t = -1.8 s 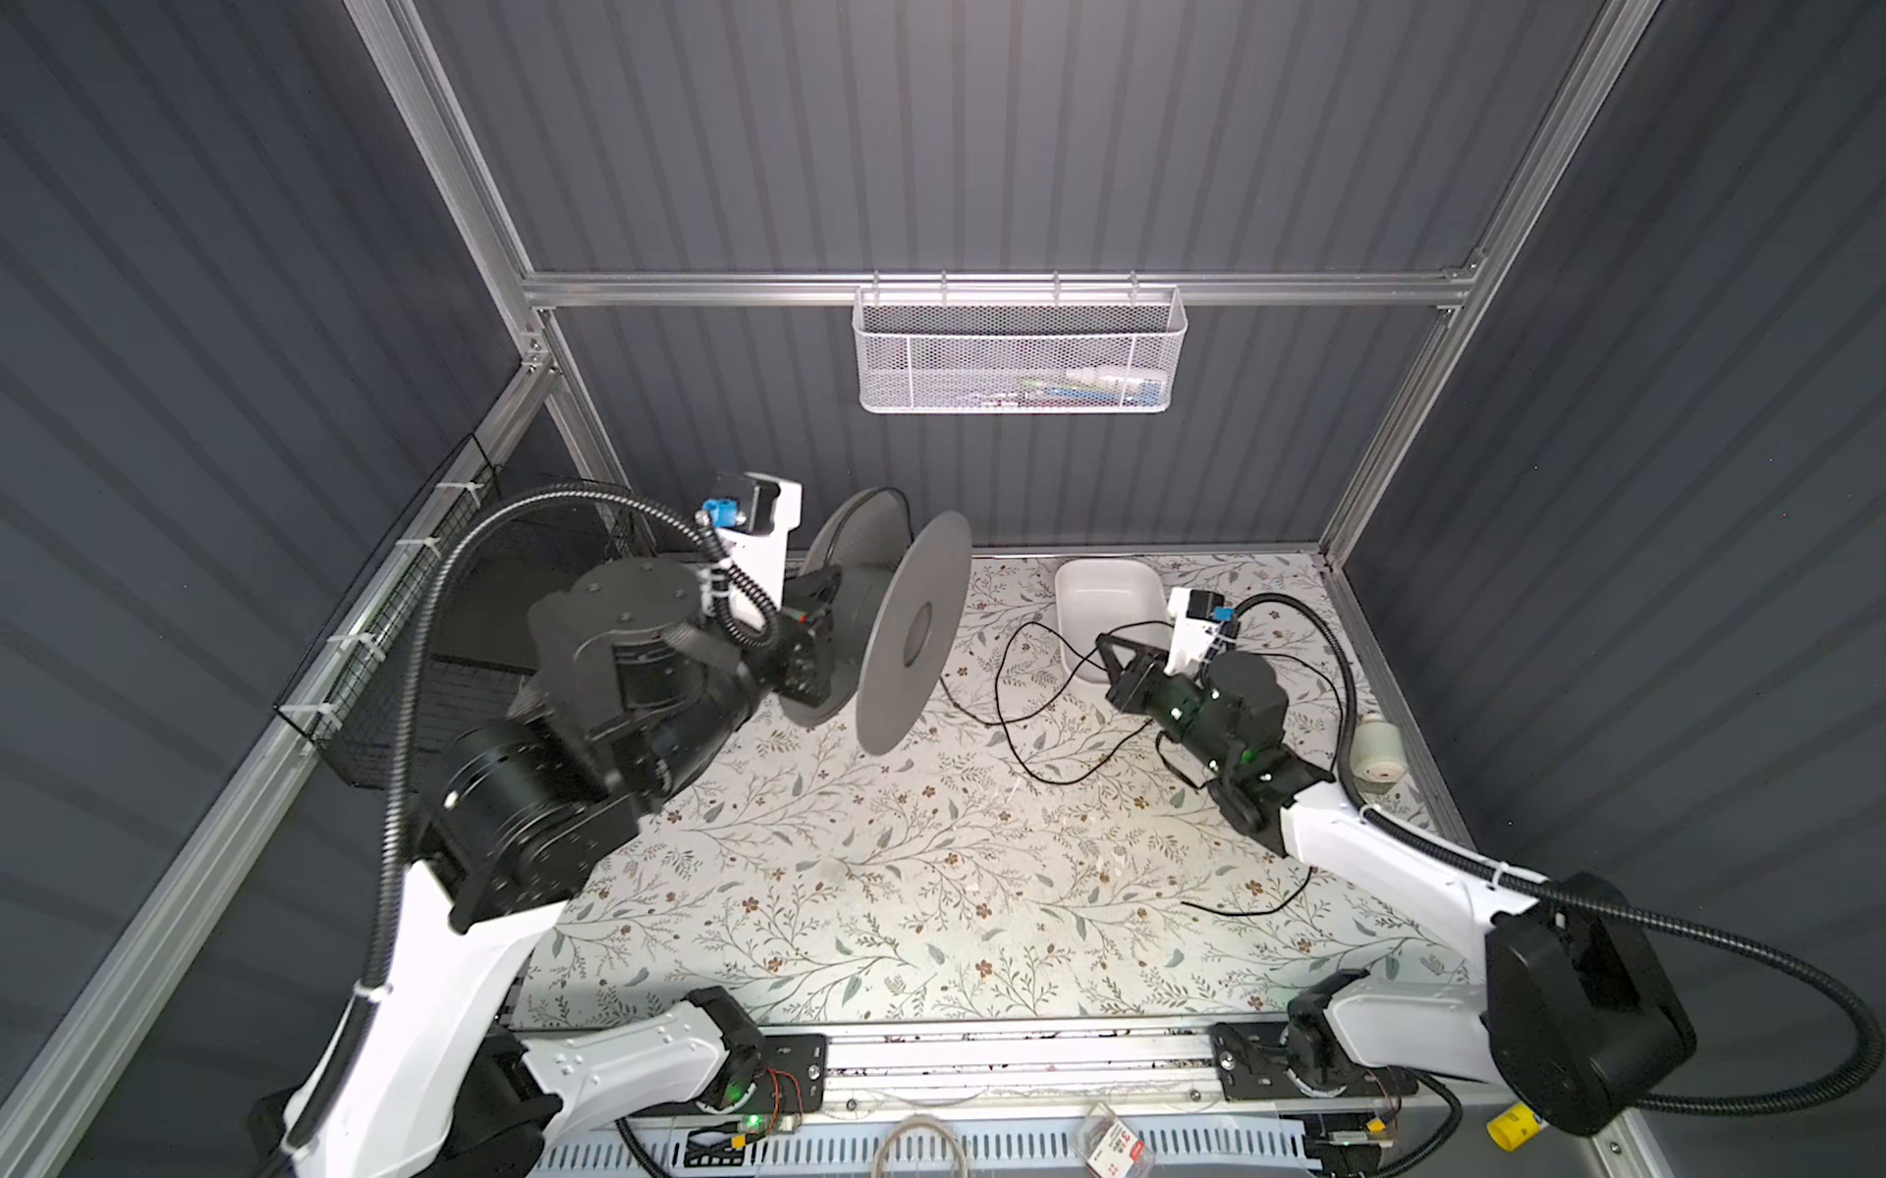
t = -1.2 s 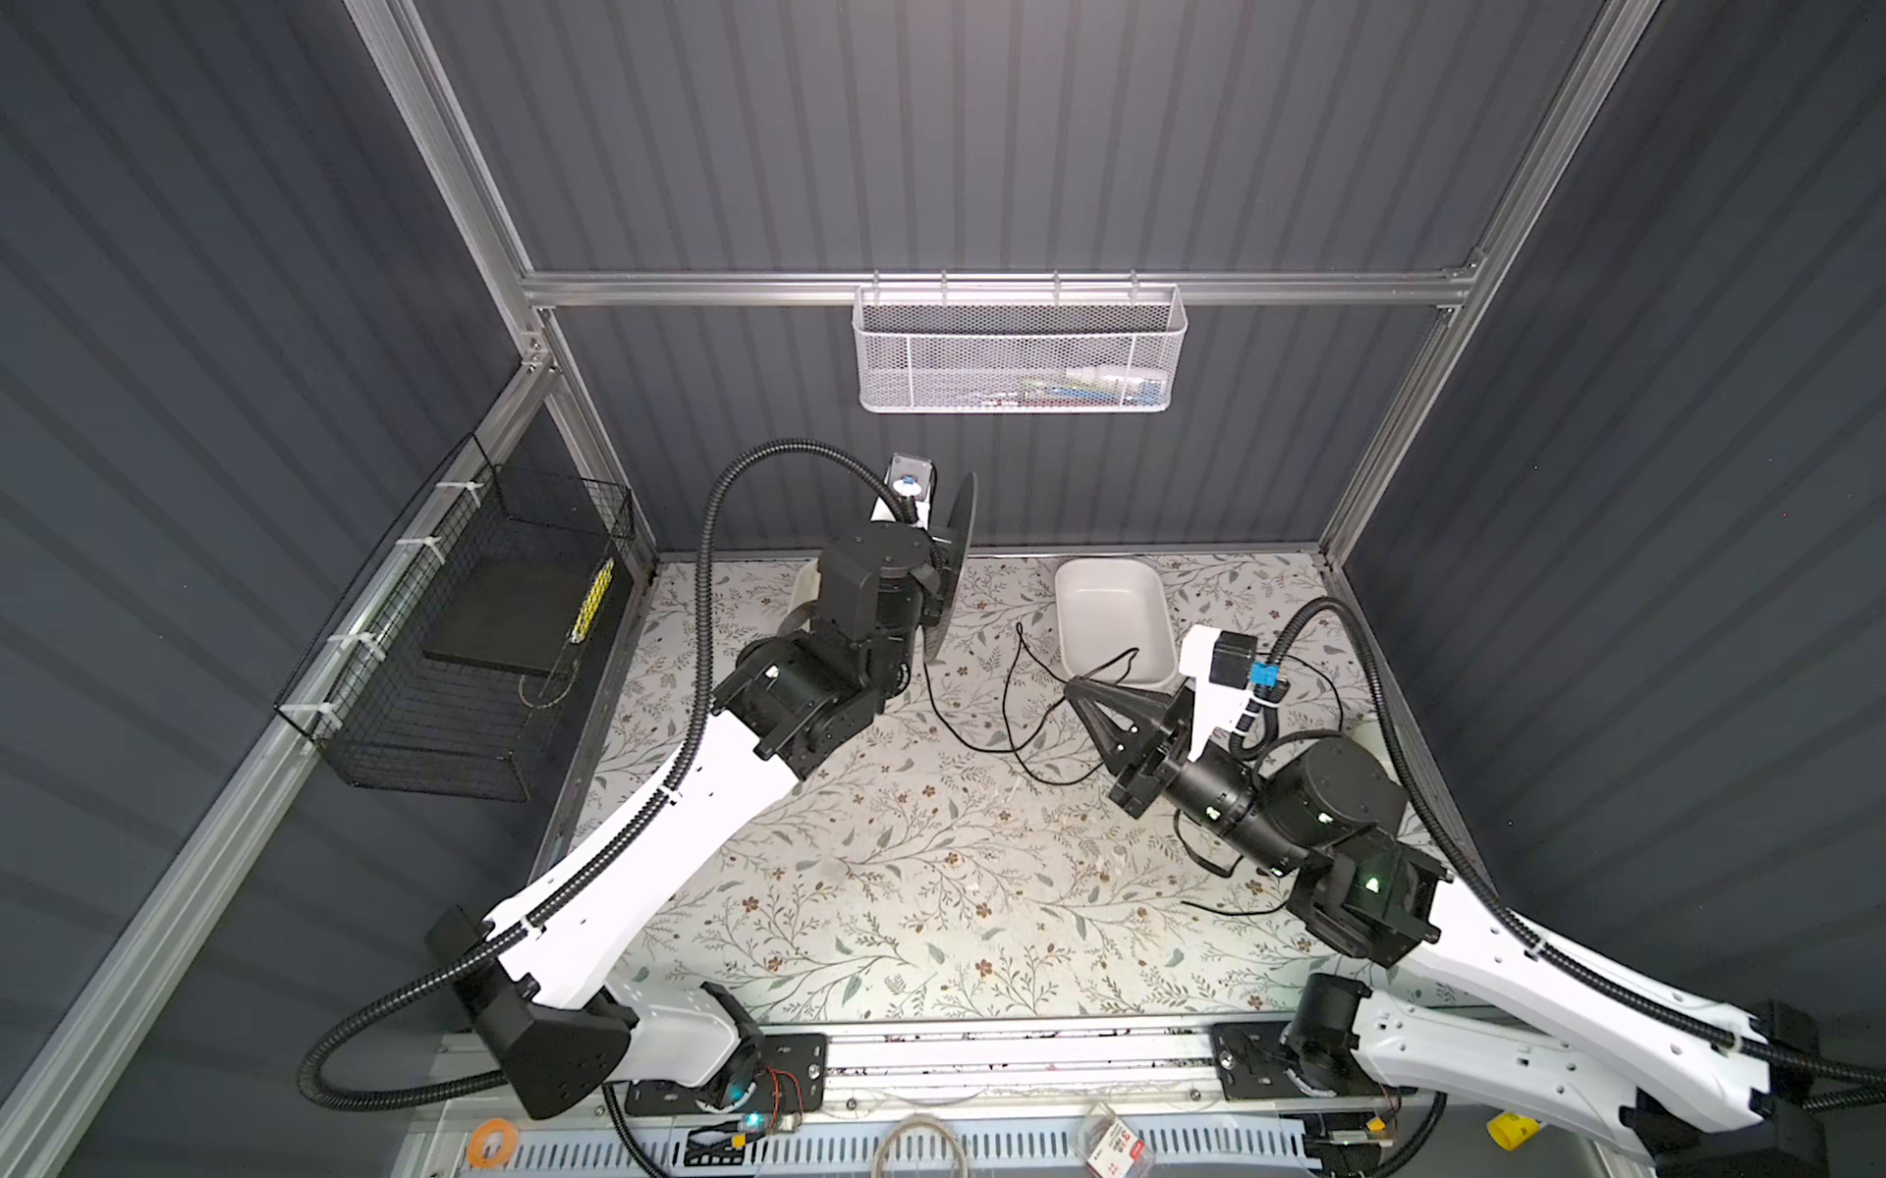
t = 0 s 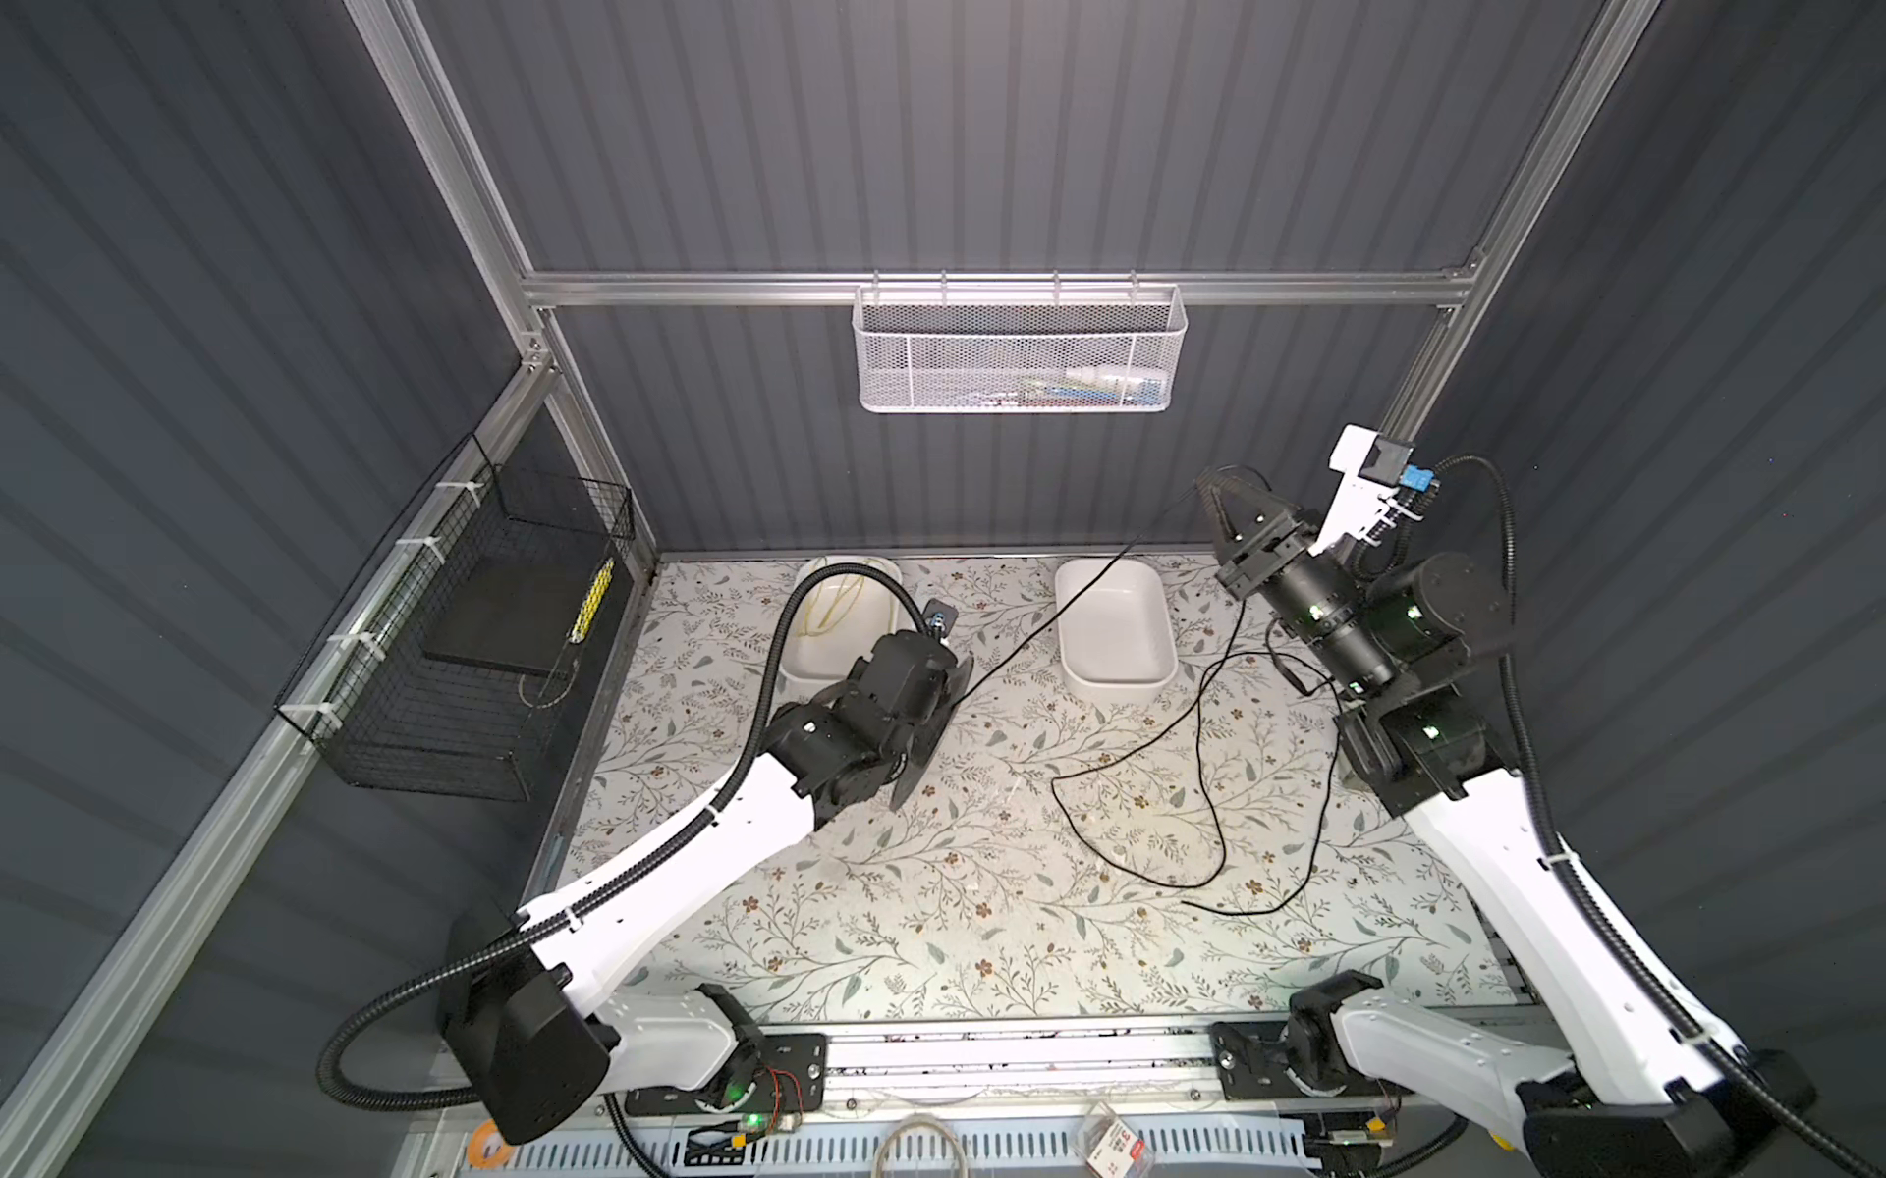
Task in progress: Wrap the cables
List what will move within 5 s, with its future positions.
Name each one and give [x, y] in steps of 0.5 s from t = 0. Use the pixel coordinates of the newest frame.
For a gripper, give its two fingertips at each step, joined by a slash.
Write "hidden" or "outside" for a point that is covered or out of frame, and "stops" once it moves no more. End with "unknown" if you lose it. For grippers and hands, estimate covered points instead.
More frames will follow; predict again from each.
gray cable spool: [902, 722] [905, 771] [913, 772] [911, 783] [860, 791] [841, 764] [914, 635] [940, 502] [917, 510] [917, 616] [876, 731]
thin black cable: [1185, 716] [1168, 718] [1170, 708] [1173, 699] [1199, 675] [1216, 661] [1193, 683] [1135, 704] [1132, 714] [1193, 683] [1220, 641]
robot's left gripper: [899, 675]/[903, 677] [897, 721]/[900, 723] [917, 720]/[921, 723] [913, 732]/[917, 735] [859, 741]/[863, 743] [793, 743]/[798, 745] [859, 600]/[864, 602] [934, 435]/[939, 436] [897, 432]/[902, 432] [894, 568]/[898, 569] [874, 711]/[877, 713]
robot's right gripper: [1204, 473]/[1205, 473] [1170, 473]/[1170, 474] [1166, 407]/[1166, 407] [1182, 397]/[1181, 397] [1280, 383]/[1278, 388] [1278, 410]/[1278, 415] [1199, 513]/[1199, 514] [1067, 640]/[1068, 640] [1060, 687]/[1061, 686] [1201, 530]/[1202, 529] [1297, 384]/[1299, 388]

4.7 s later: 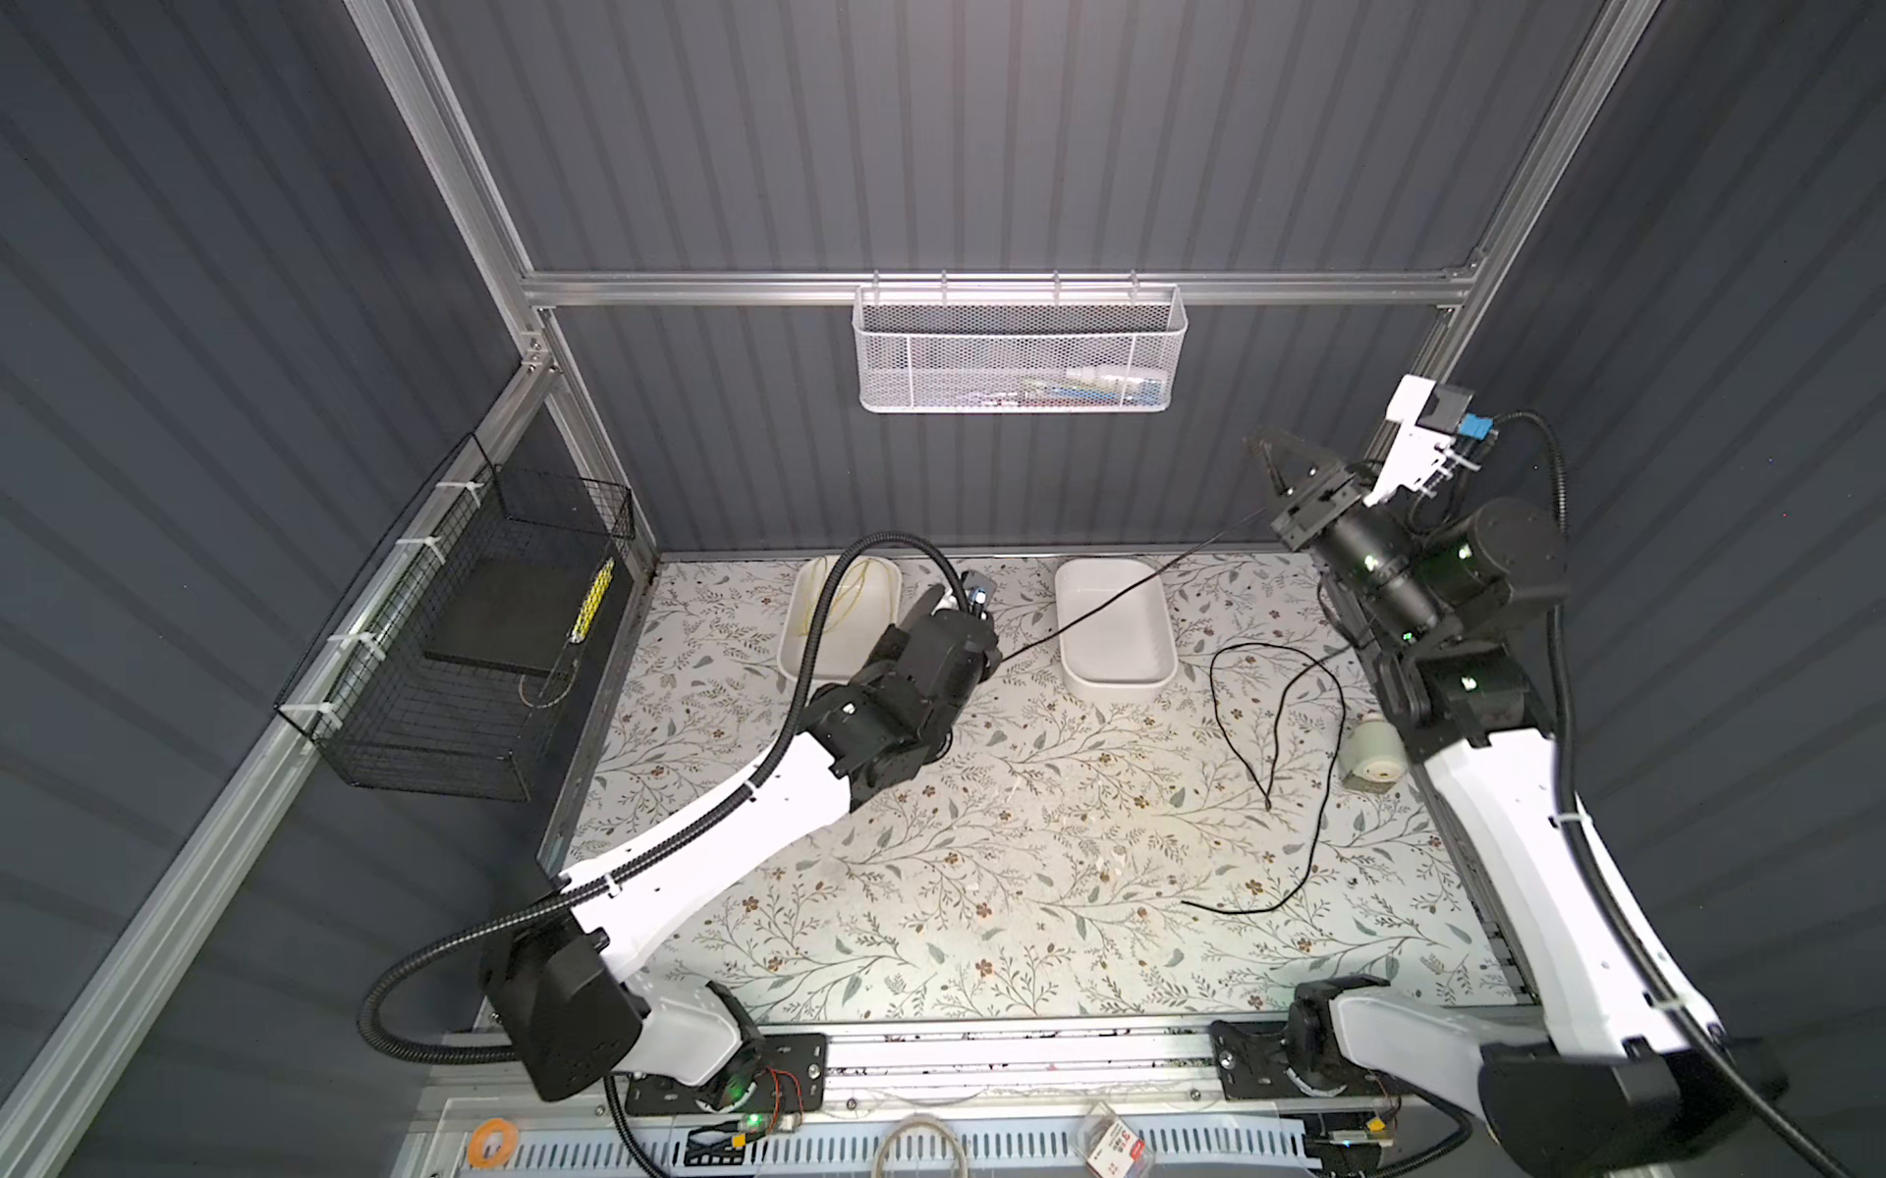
gray cable spool: [931, 666] [828, 789] [778, 745] [841, 682] [918, 595] [964, 503] [953, 470] [916, 552] [882, 683] [842, 753] [802, 795]
thin black cable: [1226, 654] [1214, 630] [1190, 607] [1173, 646] [1159, 665] [1136, 684] [1116, 711] [1137, 719] [1185, 676] [1183, 647] [1179, 624]
robot's left gripper: [917, 632]/[921, 634] [829, 737]/[833, 739] [755, 694]/[761, 695] [823, 655]/[828, 657] [887, 517]/[892, 519] [908, 425]/[914, 426] [925, 399]/[930, 400] [909, 511]/[913, 512] [871, 649]/[874, 651] [835, 723]/[839, 725] [796, 736]/[800, 737]
robot's right gripper: [1253, 431]/[1256, 431] [1338, 356]/[1339, 361] [1253, 413]/[1254, 414] [1215, 509]/[1216, 510] [1152, 579]/[1153, 580] [1088, 641]/[1089, 641] [1053, 666]/[1054, 666] [1129, 611]/[1130, 611] [1190, 483]/[1192, 483] [1258, 402]/[1261, 407] [1307, 370]/[1308, 372]

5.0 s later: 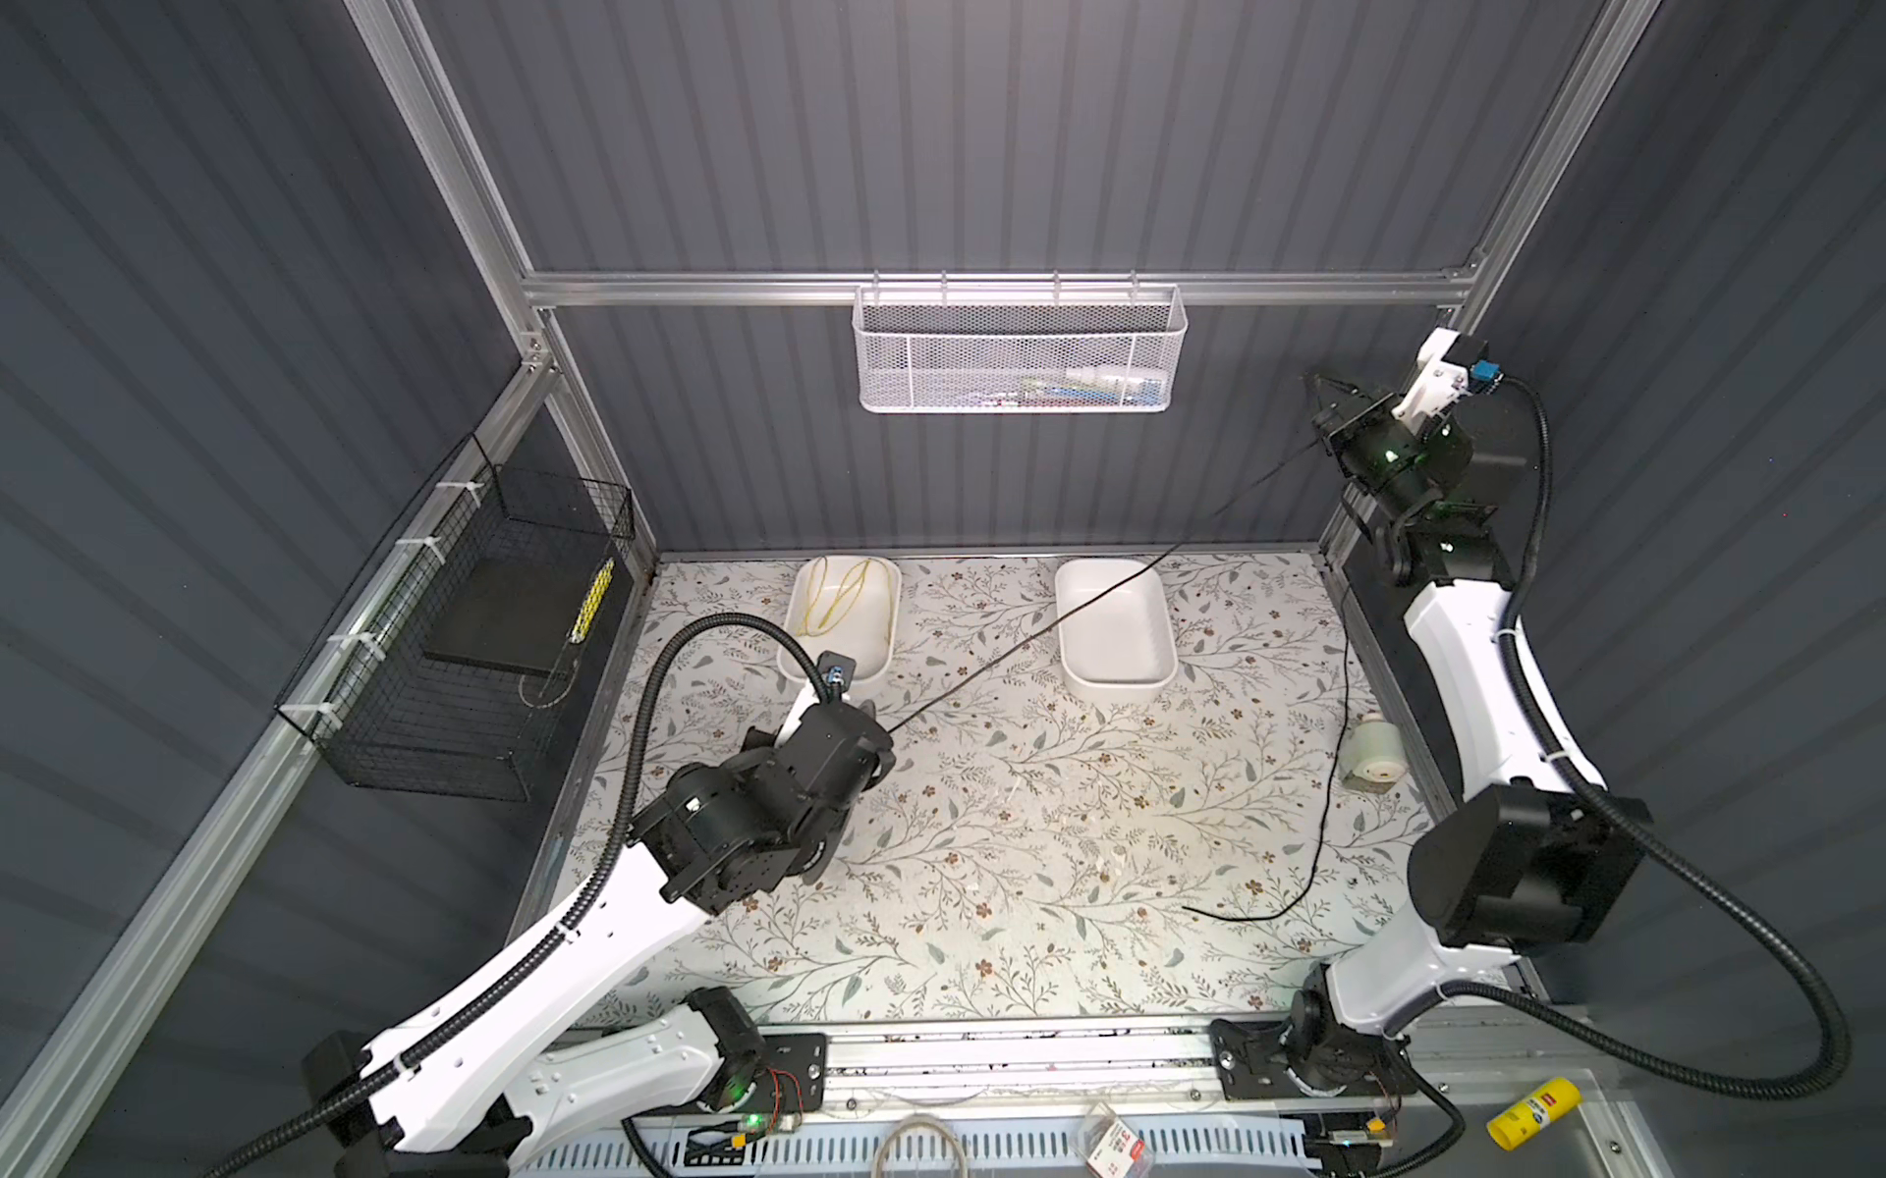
gray cable spool: [802, 795] [805, 757] [825, 704] [869, 566] [884, 456] [833, 578] [844, 713] [838, 762] [815, 764] [784, 751] [808, 578]
thin black cable: [1179, 624] [1164, 629] [1149, 633] [1099, 665] [1049, 707] [1069, 721] [1090, 677] [1093, 656] [1083, 630] [1070, 595] [1023, 604]
robot's left gripper: [796, 736]/[800, 737] [795, 707]/[800, 709] [795, 653]/[800, 655] [838, 507]/[844, 507] [844, 417]/[850, 417] [809, 532]/[813, 533] [828, 670]/[832, 671] [834, 694]/[838, 696] [785, 756]/[789, 758] [751, 699]/[755, 701] [780, 554]/[786, 556]
robot's right gripper: [1307, 370]/[1308, 372] [1237, 382]/[1237, 383] [1188, 491]/[1189, 492] [1081, 611]/[1082, 611] [990, 700]/[992, 699] [1084, 638]/[1086, 637] [1098, 478]/[1099, 478] [1084, 449]/[1085, 449] [1266, 381]/[1270, 386] [1241, 398]/[1242, 398] [1142, 508]/[1144, 509]

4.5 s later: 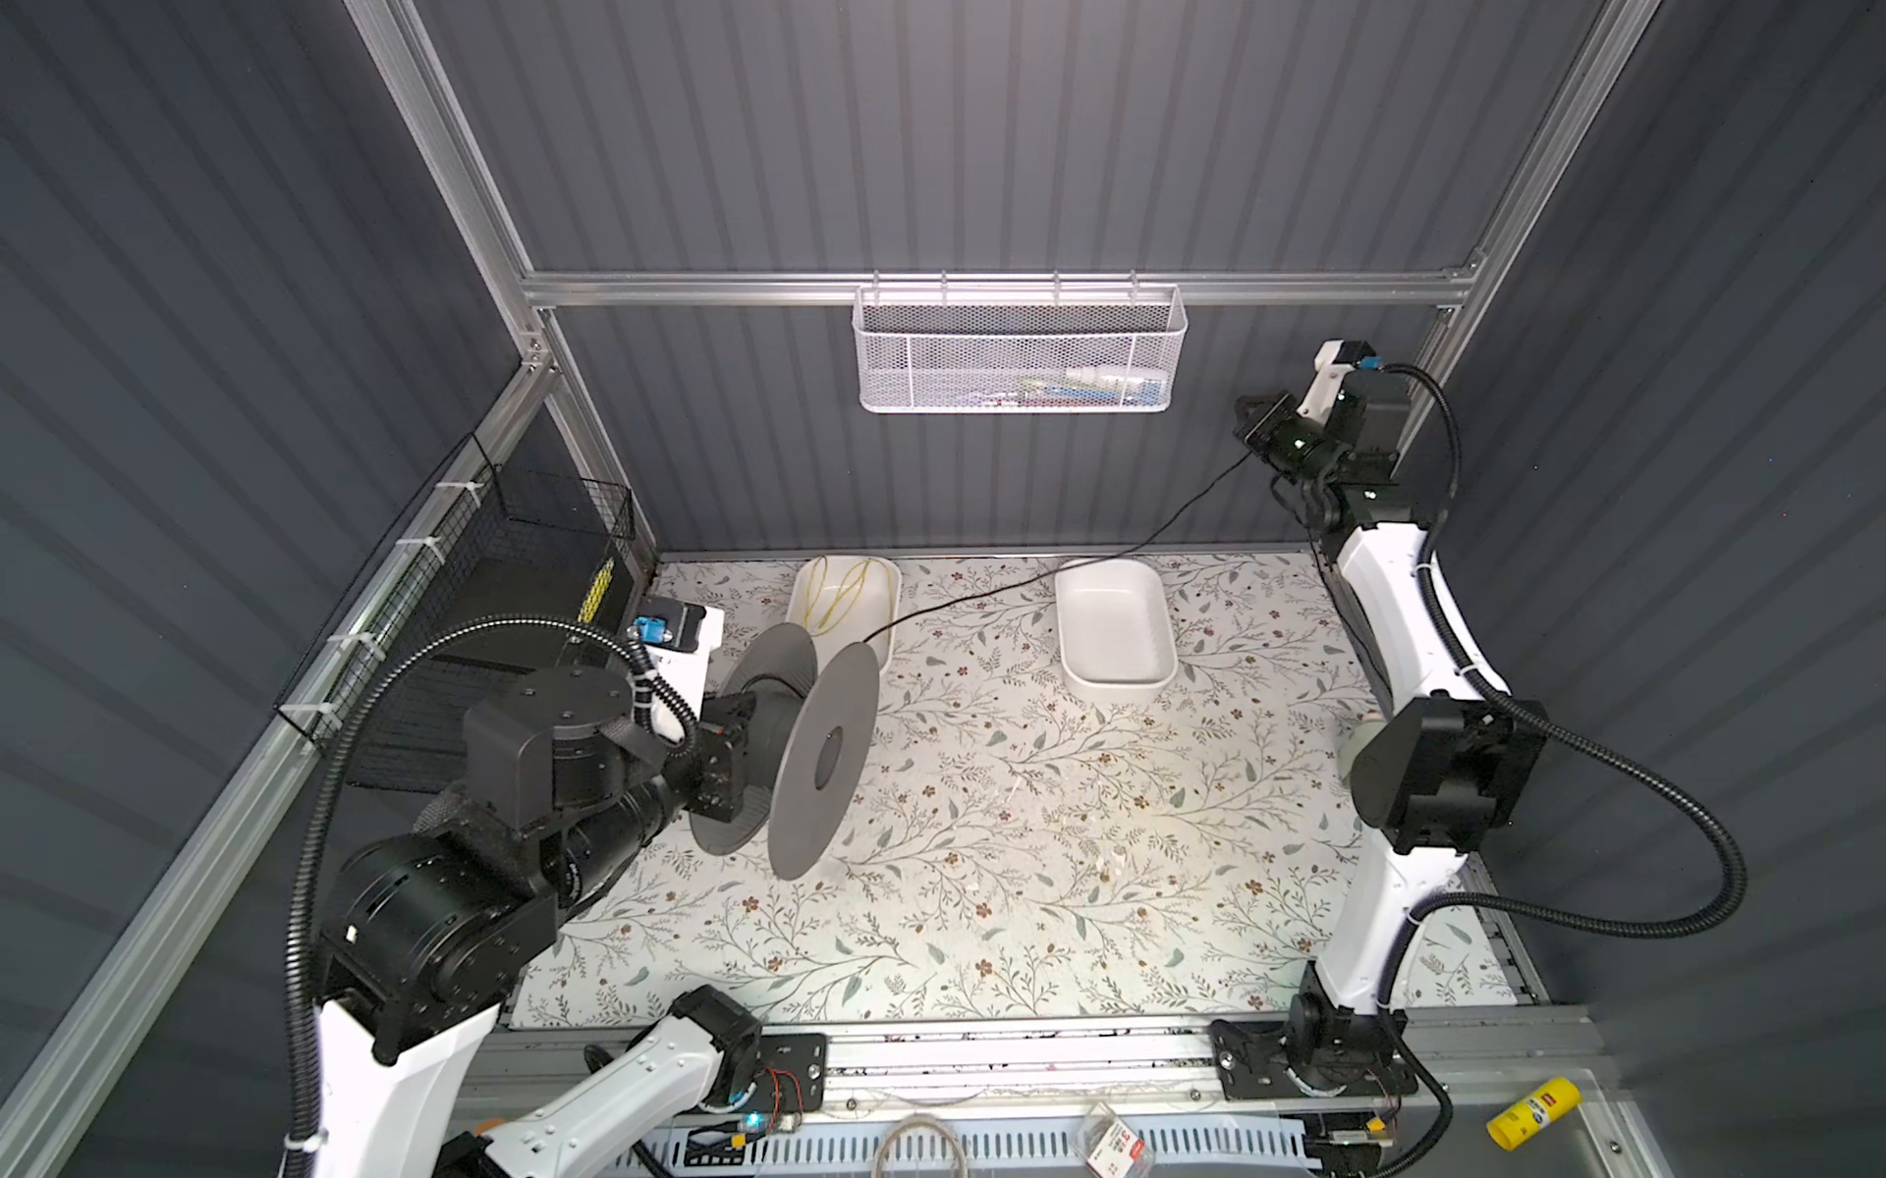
gray cable spool: [787, 748] [810, 566] [825, 490] [831, 535] [822, 617] [797, 739] [776, 797] [781, 773] [828, 673] [876, 541] [879, 547]
thin black cable: [1070, 595] [1020, 604] [986, 615] [969, 627] [972, 628] [995, 616] [998, 610] [989, 618] [982, 635] [966, 652] [957, 666]
robot's left gripper: [753, 697]/[758, 698] [777, 538]/[783, 539] [769, 399]/[775, 399] [789, 448]/[794, 449] [817, 566]/[821, 567] [820, 707]/[825, 709] [754, 751]/[759, 753] [755, 729]/[759, 731] [796, 617]/[801, 618] [830, 478]/[835, 478] [854, 515]/[859, 515]
robot's right gripper: [1237, 400]/[1238, 401] [1131, 520]/[1132, 521] [965, 610]/[966, 609] [935, 611]/[937, 610] [1070, 436]/[1072, 436] [1149, 339]/[1155, 341] [1198, 337]/[1201, 340] [1205, 383]/[1206, 384] [1121, 529]/[1122, 529] [1017, 669]/[1018, 669] [1003, 664]/[1004, 663]

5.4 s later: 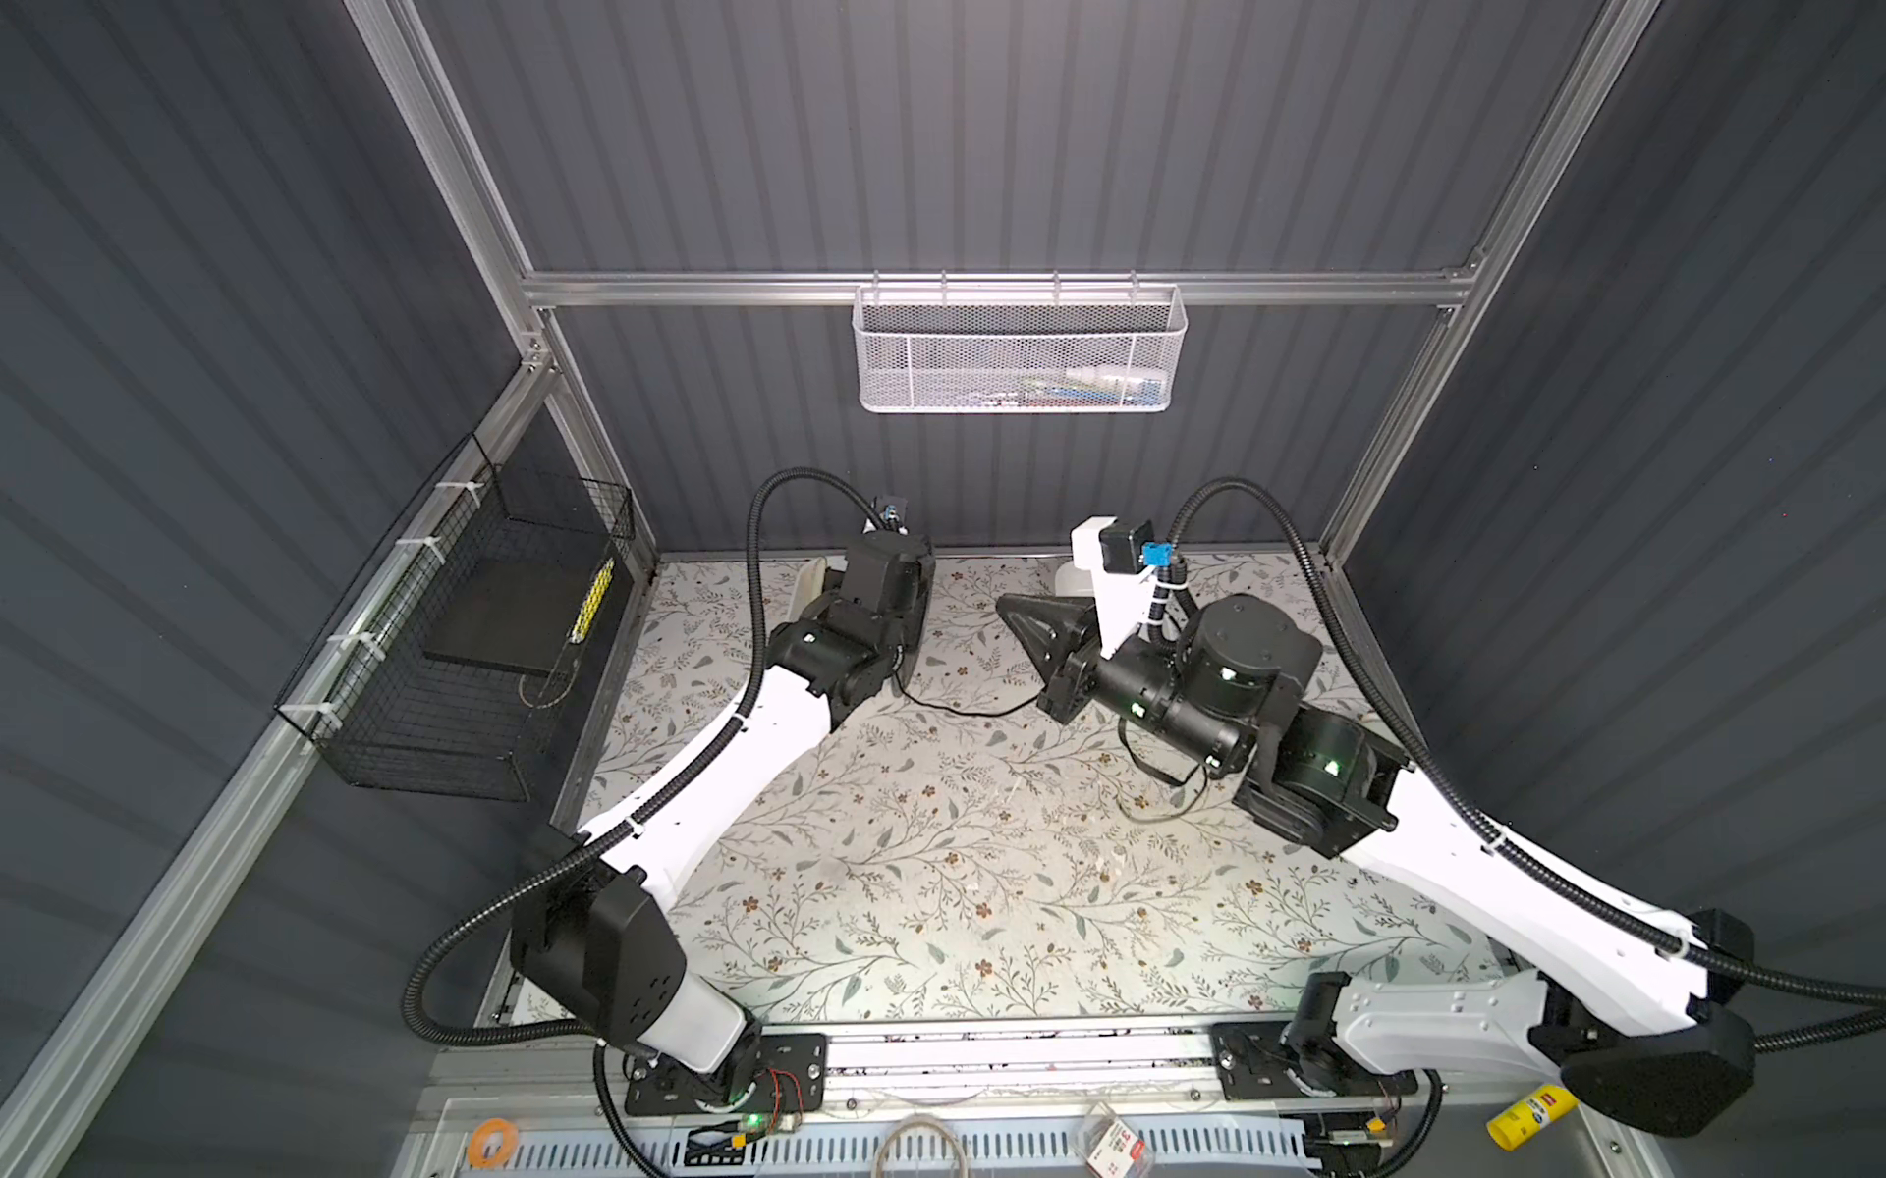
gray cable spool: [884, 613] [919, 724] [909, 794] [879, 826] [875, 828] [913, 709] [947, 598] [950, 658] [925, 760] [899, 820] [898, 822]
thin black cable: [967, 677] [1001, 679] [1013, 694] [1001, 708] [999, 714] [993, 683] [990, 646] [992, 668] [980, 717] [965, 754] [965, 760]
robot's left gripper: [871, 574]/[875, 574] [935, 721]/[938, 723] [889, 742]/[892, 744] [864, 776]/[868, 779] [857, 777]/[861, 779] [883, 670]/[887, 672] [928, 510]/[933, 511] [949, 616]/[952, 617] [917, 710]/[921, 711] [882, 774]/[885, 776] [884, 769]/[888, 771]
robot's right gripper: [1001, 602]/[1002, 601] [1059, 483]/[1060, 483] [1129, 491]/[1131, 492] [1187, 461]/[1189, 464] [1217, 462]/[1218, 463] [1161, 590]/[1162, 590] [1049, 722]/[1050, 722] [1125, 584]/[1127, 583] [1099, 511]/[1100, 511] [1122, 547]/[1127, 551] [1165, 544]/[1171, 551]

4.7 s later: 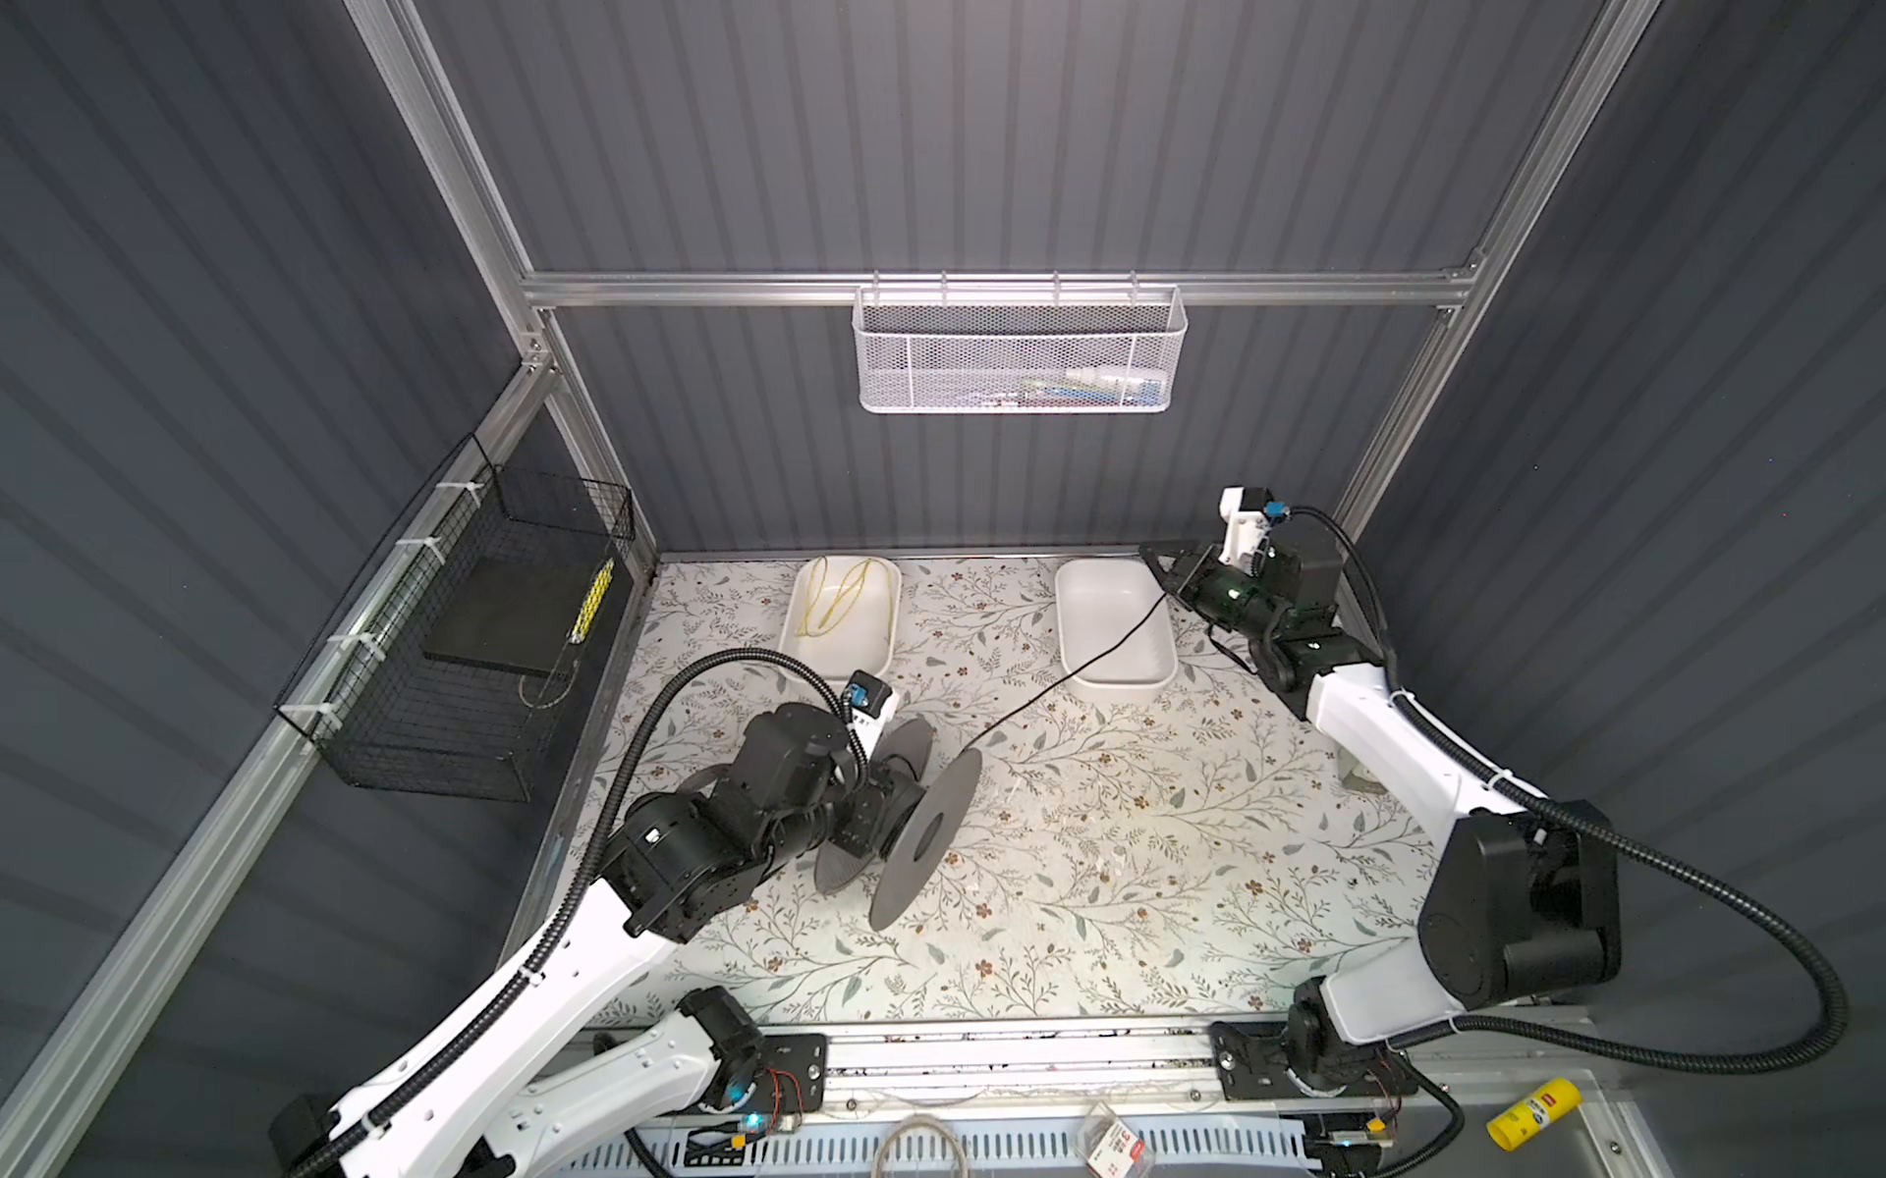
gray cable spool: [896, 822] [899, 822] [904, 820] [966, 715] [997, 622] [988, 674] [967, 763] [934, 801] stops
thin black cable: [964, 757] [965, 761] [967, 765] [1002, 705] [1011, 647] [995, 680] [978, 745] [949, 789] stops
robot's left gripper: [882, 769]/[885, 771] [885, 765]/[889, 768] [889, 768]/[893, 770] [934, 651]/[939, 653] [951, 553]/[956, 553] [976, 625]/[980, 627] [957, 720]/[960, 722] [928, 756]/[932, 758] [931, 733]/[935, 736] stops
robot's right gripper: [1141, 546]/[1146, 551] [1173, 551]/[1179, 559] [1191, 556]/[1192, 557] [1134, 659]/[1135, 660] [1073, 749]/[1074, 750] [1070, 652]/[1071, 652] [1075, 585]/[1079, 586] [1082, 627]/[1083, 627] [1105, 680]/[1126, 678] [1087, 783]/[1110, 768] [1082, 757]/[1099, 746]

